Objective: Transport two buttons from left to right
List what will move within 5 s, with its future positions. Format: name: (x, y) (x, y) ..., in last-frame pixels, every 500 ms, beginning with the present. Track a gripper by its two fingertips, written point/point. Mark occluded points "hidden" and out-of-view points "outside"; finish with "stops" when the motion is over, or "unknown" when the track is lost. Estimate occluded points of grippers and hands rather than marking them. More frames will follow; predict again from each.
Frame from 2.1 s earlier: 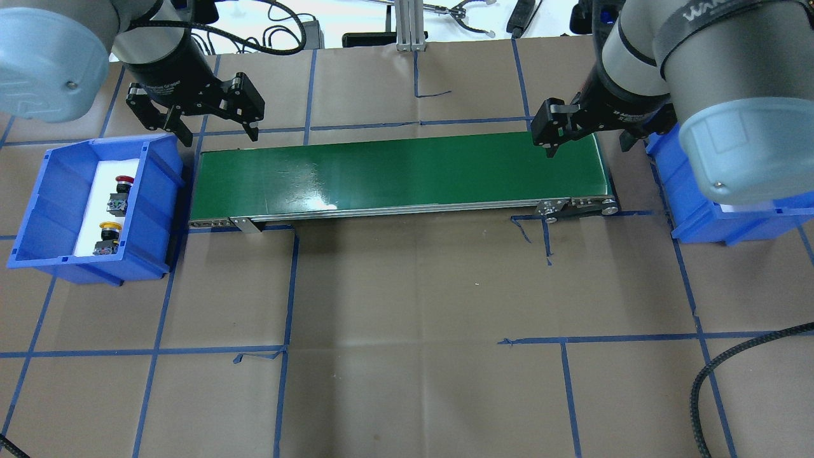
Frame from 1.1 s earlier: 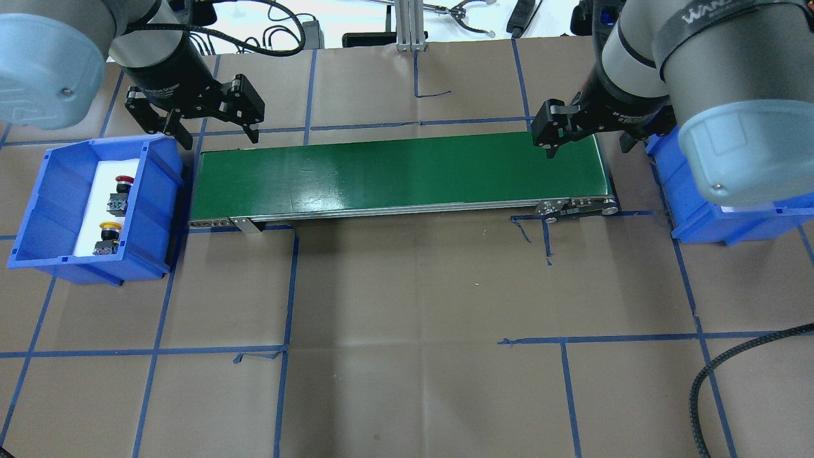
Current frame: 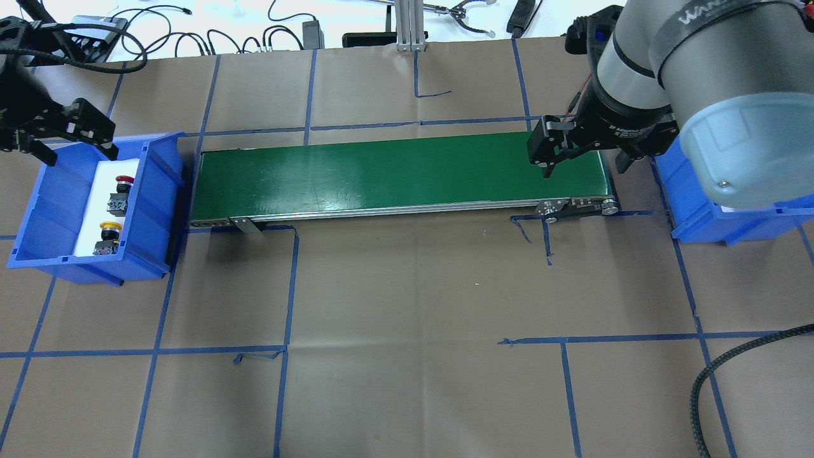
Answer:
yellow-capped push button: (108, 238) (108, 238) (108, 238) (108, 238) (108, 238) (108, 238) (108, 238) (107, 227) (105, 198) (103, 169) (130, 150)
robot's left gripper: (58, 160)/(115, 155) (0, 186)/(55, 182) (16, 196)/(67, 193) (62, 218)/(108, 216) (85, 233)/(129, 231) (91, 237)/(134, 235) (98, 241)/(130, 240) (99, 236)/(118, 235) (56, 205)/(76, 204) (46, 163)/(68, 162) (130, 141)/(152, 141)

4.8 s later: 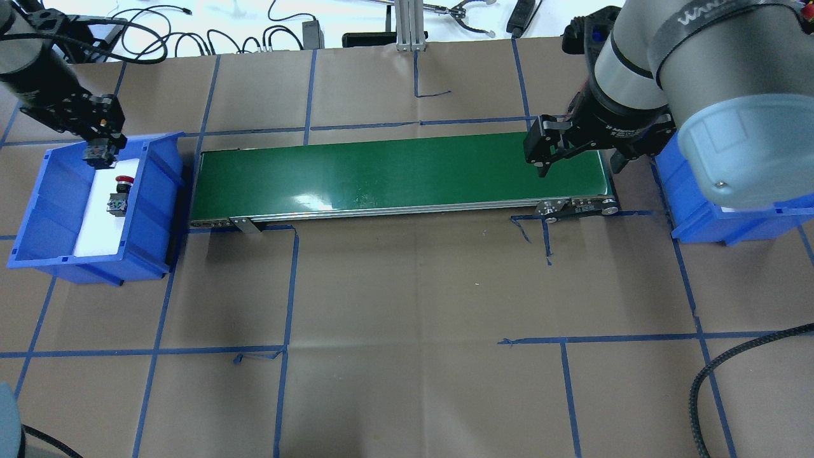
yellow-capped push button: (102, 149) (189, 151) (214, 158) (232, 166) (243, 169) (259, 168) (273, 168) (282, 167) (295, 167) (304, 166) (315, 165)
robot's left gripper: (101, 144)/(123, 144) (187, 147)/(209, 147) (220, 158)/(240, 158) (234, 166)/(253, 167) (224, 160)/(259, 161) (193, 141)/(242, 142) (171, 128)/(224, 128) (124, 127)/(176, 126) (66, 149)/(113, 150) (67, 161)/(111, 162) (81, 176)/(122, 177)

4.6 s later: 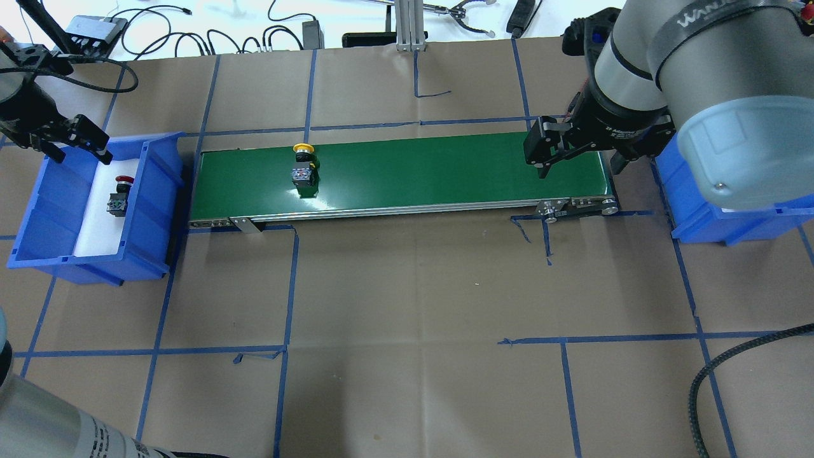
yellow-capped push button: (305, 165) (317, 165) (328, 164) (338, 163) (353, 162) (365, 161) (375, 160) (383, 160) (395, 159) (408, 159) (422, 157)
red-capped push button: (121, 196) (121, 196) (121, 196) (121, 196) (116, 191) (78, 167) (72, 147) (113, 138) (168, 137) (209, 147) (226, 167)
robot's left gripper: (70, 162)/(113, 164) (83, 178)/(123, 180) (96, 188)/(136, 190) (103, 194)/(141, 196) (111, 195)/(130, 195) (71, 169)/(92, 169) (62, 145)/(85, 145) (144, 130)/(168, 129) (186, 134)/(209, 133) (204, 154)/(226, 153) (218, 170)/(238, 169)

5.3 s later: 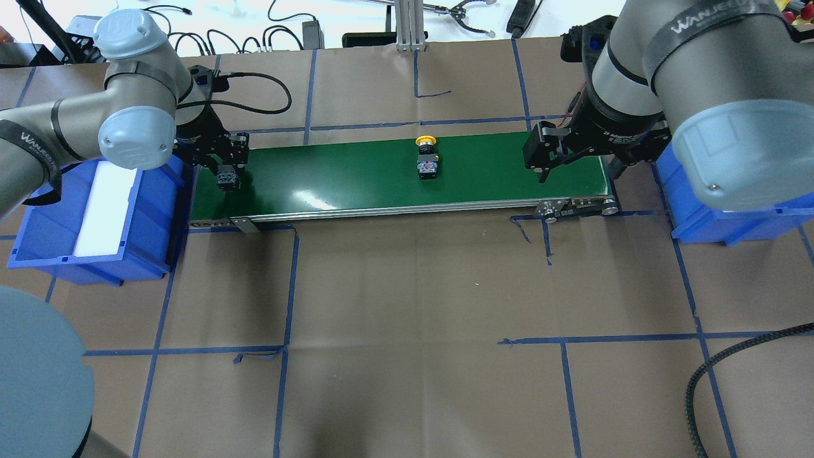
yellow-capped push button: (427, 156) (439, 156) (451, 156) (462, 155) (473, 154) (486, 153) (494, 153) (504, 152) (516, 151) (527, 150) (569, 108)
red-capped push button: (228, 169) (230, 170) (243, 172) (256, 174) (267, 174) (279, 173) (288, 172) (298, 172) (309, 171) (319, 170) (329, 170)
robot's left gripper: (220, 172)/(240, 171) (222, 175)/(242, 174) (205, 163)/(247, 161) (186, 153)/(237, 151) (188, 165)/(246, 163) (179, 171)/(240, 169) (178, 166)/(239, 163) stops
robot's right gripper: (543, 176)/(610, 173) (544, 175)/(611, 172) (545, 175)/(611, 171) (539, 162)/(601, 159) (529, 145)/(589, 144) (519, 152)/(573, 152) (503, 128)/(552, 131) (490, 122)/(536, 126) (494, 138)/(538, 140) (513, 141)/(534, 141) (546, 99)/(563, 99)

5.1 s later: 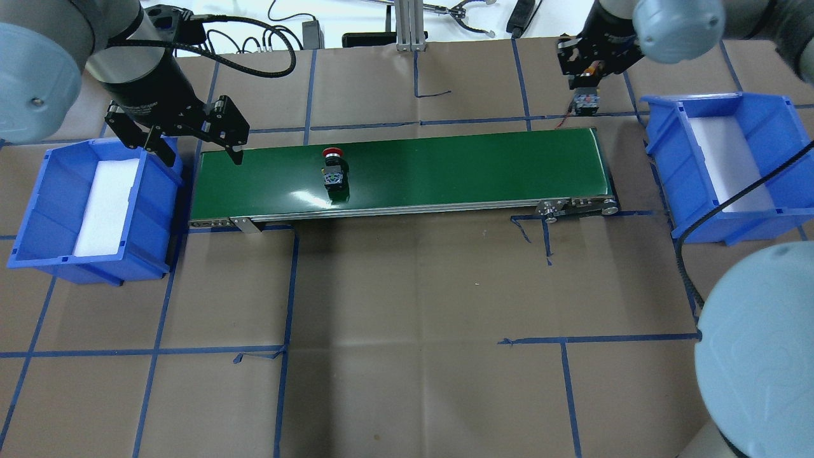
yellow-capped push button: (586, 92) (732, 63) (740, 99) (730, 142) (725, 172) (726, 182) (726, 190) stops
red-capped push button: (333, 169) (344, 168) (354, 167) (364, 167) (375, 166) (385, 166) (396, 165) (404, 165) (412, 164) (425, 164) (435, 163)
robot's right gripper: (567, 87)/(585, 87) (725, 48)/(745, 46) (747, 92)/(766, 89) (718, 147)/(734, 145) (716, 166)/(733, 165) (717, 180)/(735, 179) (710, 179)/(743, 177) (728, 143)/(772, 139) (701, 82)/(758, 79) (615, 61)/(673, 59) (558, 70)/(616, 73)

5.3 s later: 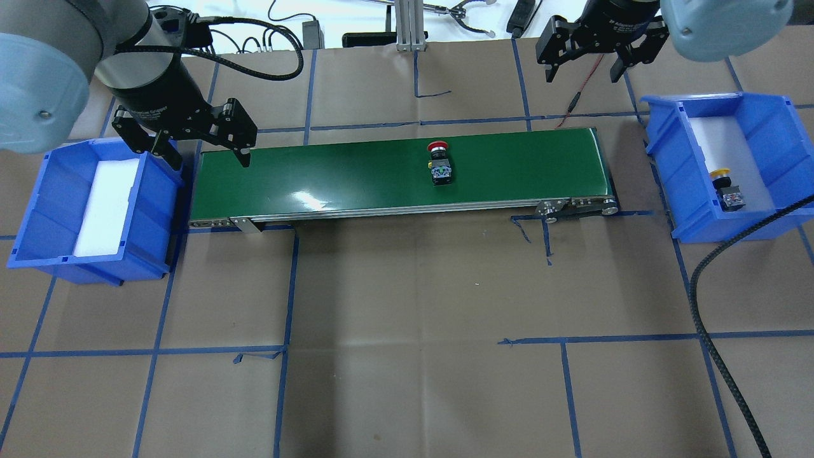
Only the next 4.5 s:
red-capped push button: (440, 163) (450, 162) (461, 162) (472, 161) (483, 160) (495, 159) (506, 158) (513, 158) (519, 153) (567, 122)
robot's right gripper: (551, 76)/(611, 76) (553, 80)/(612, 79) (549, 85)/(608, 85) (536, 101)/(589, 102) (524, 112)/(572, 113) (490, 120)/(536, 123) (485, 133)/(529, 136) (486, 146)/(527, 148) (502, 146)/(521, 147) (535, 117)/(555, 119)

